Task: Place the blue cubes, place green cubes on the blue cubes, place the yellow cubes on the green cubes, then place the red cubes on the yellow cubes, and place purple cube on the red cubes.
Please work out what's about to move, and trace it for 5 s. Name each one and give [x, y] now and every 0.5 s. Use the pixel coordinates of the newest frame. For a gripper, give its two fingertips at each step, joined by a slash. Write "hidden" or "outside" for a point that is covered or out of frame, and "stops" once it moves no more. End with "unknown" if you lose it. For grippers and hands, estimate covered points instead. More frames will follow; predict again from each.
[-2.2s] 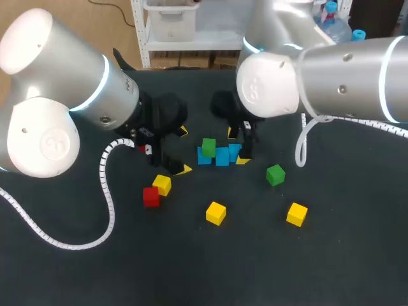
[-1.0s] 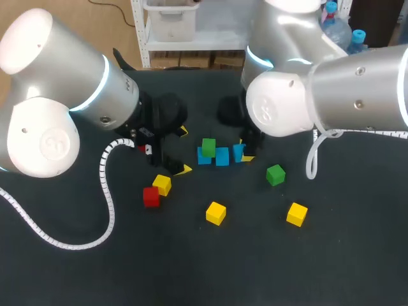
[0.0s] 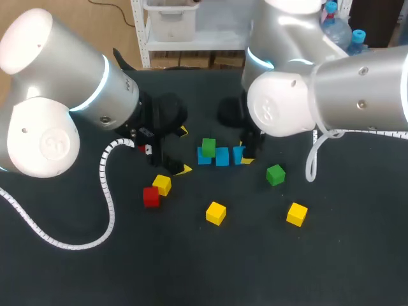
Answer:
green cube: [275, 175] [275, 175] [275, 175] [275, 175] [275, 175] [274, 174] [268, 164] [254, 152] [239, 151] [236, 151] [235, 151]
robot's right gripper: [245, 162]/[244, 153] [244, 167]/[241, 149] [266, 159]/[259, 134] [287, 171]/[272, 145] [282, 176]/[267, 150] [280, 179]/[264, 153] [275, 172]/[270, 163] [258, 153]/[255, 143] [241, 156]/[239, 146] stops

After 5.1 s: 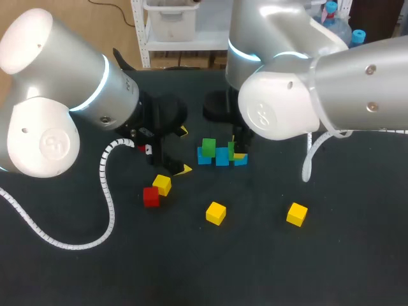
robot's right gripper: [238, 156]/[237, 146] [237, 156]/[236, 146] [236, 155]/[235, 146] [235, 154]/[234, 145] [234, 154]/[233, 145] [234, 153]/[233, 143] [234, 152]/[233, 143] [234, 149]/[231, 126] [220, 155]/[212, 128] [213, 156]/[207, 131] [211, 155]/[205, 133]

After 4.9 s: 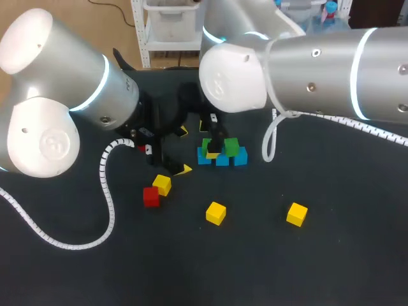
robot's right gripper: [211, 157]/[205, 132] [210, 149]/[208, 140] [213, 149]/[211, 140] [214, 150]/[212, 142] [214, 152]/[212, 143] [214, 154]/[211, 142] [223, 142]/[219, 116] [254, 141]/[248, 114] [241, 149]/[234, 123] [235, 152]/[228, 128] [235, 153]/[228, 129]

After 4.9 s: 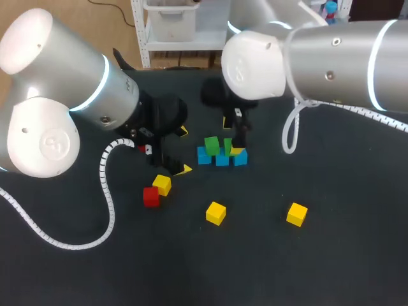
green cube: [231, 147] [230, 142] [224, 140] [222, 140] [222, 140] [222, 140] [222, 140] [221, 140] [221, 134] [227, 124] [230, 130]
robot's right gripper: [235, 153]/[228, 129] [234, 147]/[230, 133] [235, 138]/[235, 137] [232, 140]/[227, 121] [230, 144]/[221, 121] [230, 147]/[221, 126] [230, 146]/[221, 128] [225, 141]/[222, 134] [225, 137]/[222, 130] [230, 125]/[228, 118] [240, 142]/[238, 134]

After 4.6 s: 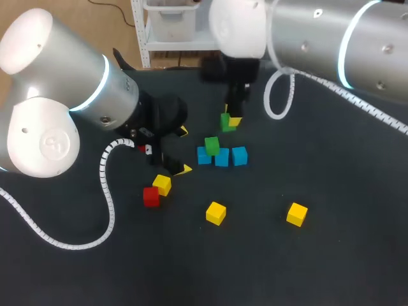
green cube: [228, 122] [230, 132] [232, 142] [234, 150] stops
robot's right gripper: [233, 125]/[231, 117] [240, 145]/[237, 137] [240, 152]/[237, 144] [239, 154]/[237, 145] [238, 153]/[236, 143] stops

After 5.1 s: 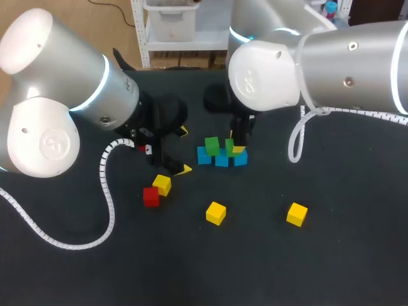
robot's left gripper: [184, 135]/[187, 168] [184, 135]/[187, 168] [184, 135]/[187, 168] [184, 135]/[187, 168] [184, 135]/[187, 168] [184, 135]/[187, 168] [184, 135]/[187, 168] [184, 135]/[187, 168] [200, 148]/[197, 184] [203, 156]/[198, 191] [211, 173]/[202, 205]
robot's right gripper: [237, 151]/[235, 142] [238, 151]/[236, 143] [238, 151]/[236, 142] [237, 151]/[236, 143] [238, 153]/[235, 139] [249, 144]/[247, 118] [277, 148]/[274, 120] [284, 148]/[281, 117] [284, 149]/[282, 118] [302, 136]/[299, 109] [309, 140]/[306, 112]

